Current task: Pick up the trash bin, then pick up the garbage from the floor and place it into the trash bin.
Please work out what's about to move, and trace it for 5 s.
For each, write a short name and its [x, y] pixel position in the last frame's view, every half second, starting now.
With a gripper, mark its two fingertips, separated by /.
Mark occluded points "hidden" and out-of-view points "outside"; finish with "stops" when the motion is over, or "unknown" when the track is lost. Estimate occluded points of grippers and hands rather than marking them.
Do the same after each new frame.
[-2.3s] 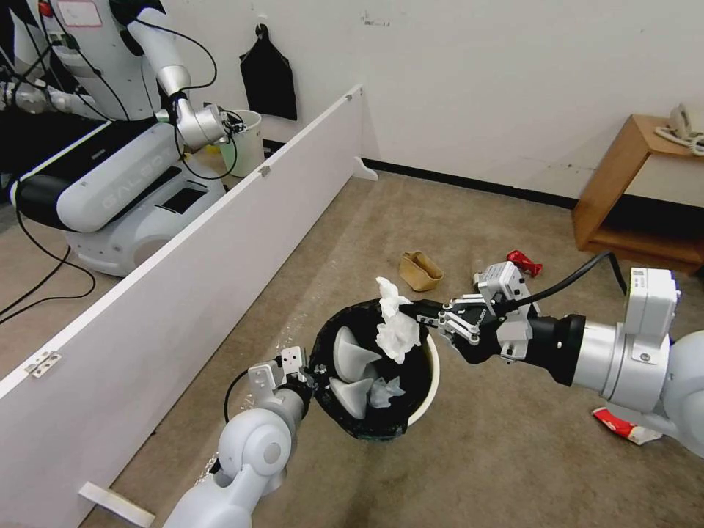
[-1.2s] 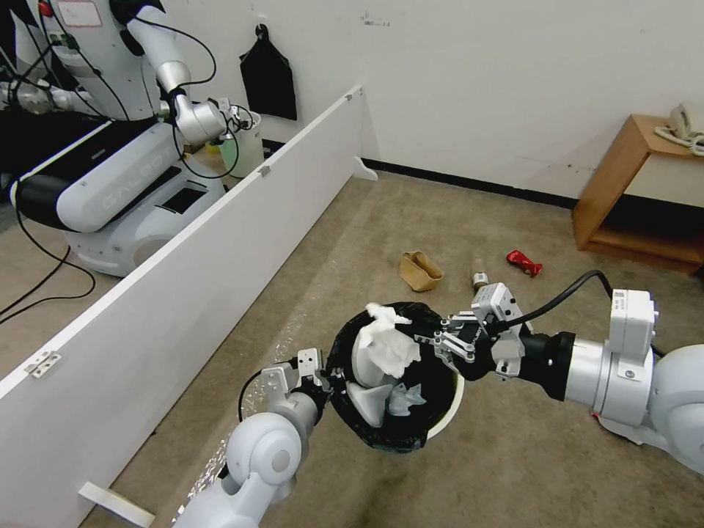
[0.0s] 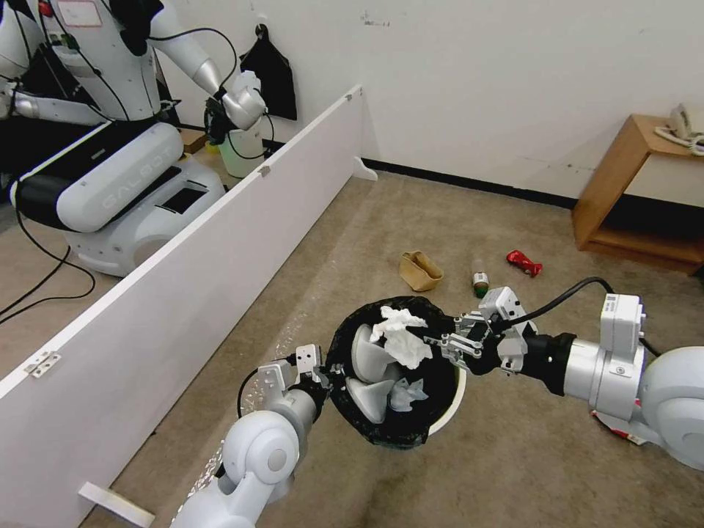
crumpled white tissue: [401, 338] [396, 381] [398, 381] [395, 381] [390, 377] [392, 371] [393, 369] [393, 368] [394, 366] [392, 363] [387, 360]
robot's left gripper: [344, 361]/[344, 361] [344, 361]/[345, 361] [345, 362]/[346, 362] [344, 362]/[344, 362] [337, 362]/[338, 362] [338, 356]/[339, 356] [331, 356]/[332, 355] [331, 353]/[332, 353] [337, 350]/[338, 350] [336, 347]/[337, 347] [331, 343]/[331, 343]
robot's right gripper: [420, 319]/[414, 326] [432, 312]/[406, 343] [435, 311]/[406, 346] [436, 294]/[405, 329] [461, 258]/[424, 291] [498, 237]/[454, 264] [540, 241]/[489, 266] [568, 252]/[512, 277] [615, 274]/[551, 295] [662, 299]/[585, 317] [658, 304]/[581, 321]

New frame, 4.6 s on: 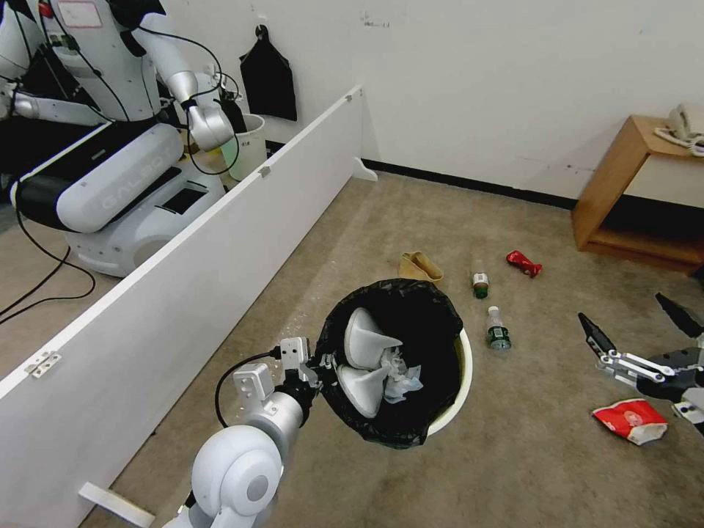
flattened red paper cup: [631, 421] [631, 421] [631, 421] [620, 413] [601, 400] [594, 395] [590, 392] [590, 392] [590, 392] [590, 394] [597, 407]
robot's right gripper: [662, 301]/[584, 319] [657, 304]/[580, 321] [659, 305]/[582, 321] [660, 306]/[582, 323] [657, 305]/[580, 324] [656, 303]/[578, 322] [649, 302]/[573, 322] [641, 305]/[568, 326] [637, 306]/[566, 328] stops

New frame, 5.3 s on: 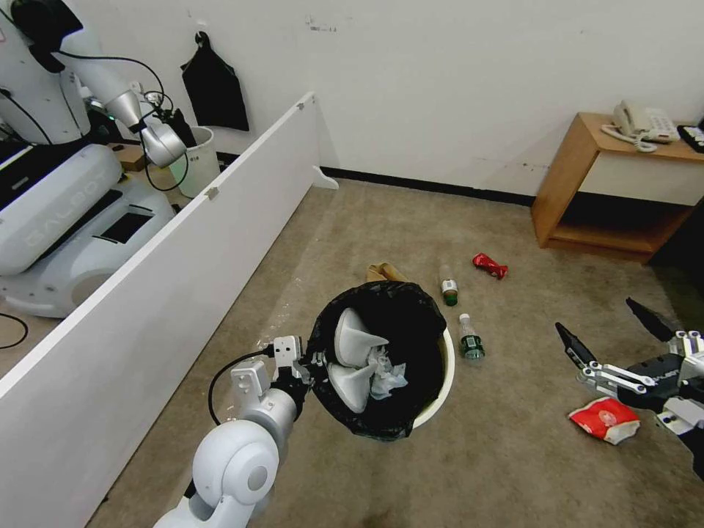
white trash bin with black liner: [381, 361] [381, 363] [380, 367] [382, 366] [378, 361] [365, 352] [356, 351] [359, 358] [362, 367] stops
crumpled white tissue: [378, 361] [378, 363] [376, 367] [378, 366] [375, 362] [363, 354] [355, 353] [358, 360] stops
flattened red paper cup: [606, 420] [621, 446] [619, 443] [594, 424] [577, 412] stops
robot's left gripper: [325, 345]/[326, 345] [326, 346]/[326, 346] [325, 348]/[326, 348] [327, 348]/[328, 348] [326, 346]/[327, 346] [309, 341]/[310, 341] [303, 341]/[303, 341] [306, 346]/[306, 346] [306, 354]/[307, 354] stops
robot's right gripper: [633, 304]/[562, 327] [639, 296]/[566, 321] [639, 295]/[566, 321] [639, 294]/[565, 321] [628, 299]/[562, 319] [585, 299]/[537, 316] [604, 304]/[561, 323] [616, 324]/[573, 340] [616, 362]/[577, 382] [631, 384]/[597, 411] [599, 405]/[567, 429]

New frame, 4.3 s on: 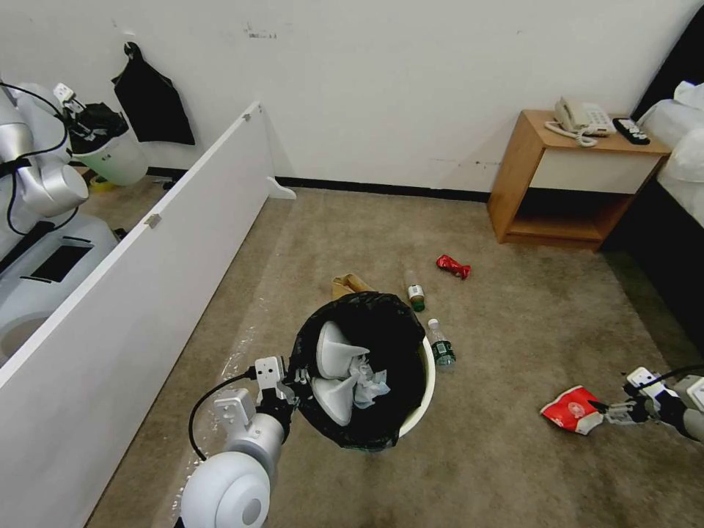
robot's right gripper: [625, 375]/[589, 401] [623, 392]/[589, 418] [581, 414]/[551, 437] [563, 412]/[536, 436] [568, 413]/[543, 439] [588, 411]/[562, 439] [587, 412]/[561, 440] [583, 416]/[557, 443] [580, 415]/[553, 441] [583, 414]/[556, 441] [600, 417]/[574, 445]

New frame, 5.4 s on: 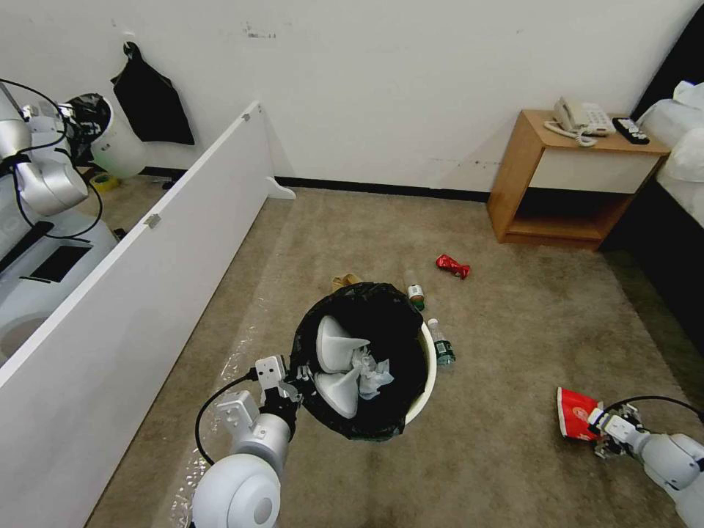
white trash bin with black liner: [363, 362] [361, 361] [360, 360] [359, 360] [360, 360] [361, 363] [364, 370] [362, 376] [356, 381] [355, 393] [359, 406]
crumpled white tissue: [363, 361] [361, 360] [360, 359] [359, 359] [360, 360] [361, 362] [363, 369] [361, 375] [356, 382] [355, 394] [358, 408]
flattened red paper cup: [585, 416] [575, 409] [564, 402] [554, 395] [554, 394] [561, 398] [598, 389] [611, 342] [597, 275] [558, 241] [506, 225]
robot's left gripper: [307, 356]/[308, 355] [306, 355]/[306, 355] [306, 355]/[307, 354] [304, 355]/[305, 355] [305, 354]/[306, 354] [306, 356]/[307, 356] [310, 363]/[310, 363] [307, 366]/[308, 366] [303, 372]/[304, 372] [295, 384]/[295, 384] [306, 396]/[307, 396]
robot's right gripper: [614, 407]/[592, 439] [600, 394]/[576, 423] [582, 383]/[559, 412] [558, 389]/[544, 410] [545, 399]/[541, 405] [547, 407]/[547, 407] [581, 400]/[580, 400] [629, 362]/[629, 362] [590, 286]/[589, 286] [552, 238]/[552, 238] [498, 226]/[498, 226]

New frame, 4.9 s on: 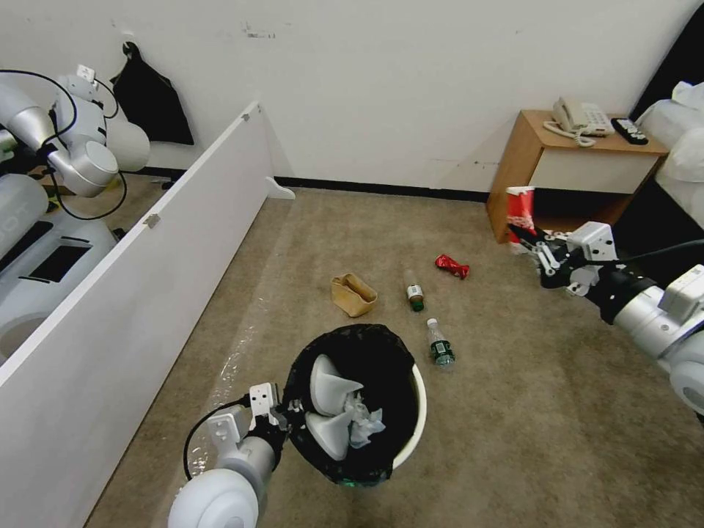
white trash bin with black liner: [355, 405] [372, 409] [389, 409] [400, 399] [404, 380] [405, 369] [404, 373] [401, 376] [402, 376] stops
crumpled white tissue: [354, 406] [373, 416] [389, 419] [400, 410] [404, 399] hidden hidden [410, 389] [411, 389] [412, 388] hidden
flattened red paper cup: [521, 220] [442, 245] [412, 262] [397, 293] [386, 333] [383, 358] [391, 355] [408, 346] [416, 349] [416, 369] [414, 396]
robot's left gripper: [302, 395]/[303, 394] [318, 399]/[319, 398] [337, 402]/[338, 401] [350, 397]/[350, 397] [351, 369]/[351, 368] [352, 363]/[352, 362] [350, 368]/[351, 368] [346, 372]/[346, 372] [349, 369]/[349, 368] stops
robot's right gripper: [511, 226]/[511, 226] [441, 250]/[441, 250] [411, 270]/[411, 270] [397, 304]/[397, 305] [389, 344]/[389, 344] [384, 370]/[384, 371] [394, 363]/[394, 363] [408, 348]/[408, 348] [414, 356]/[414, 356] [420, 350]/[413, 362] [428, 343]/[409, 375]

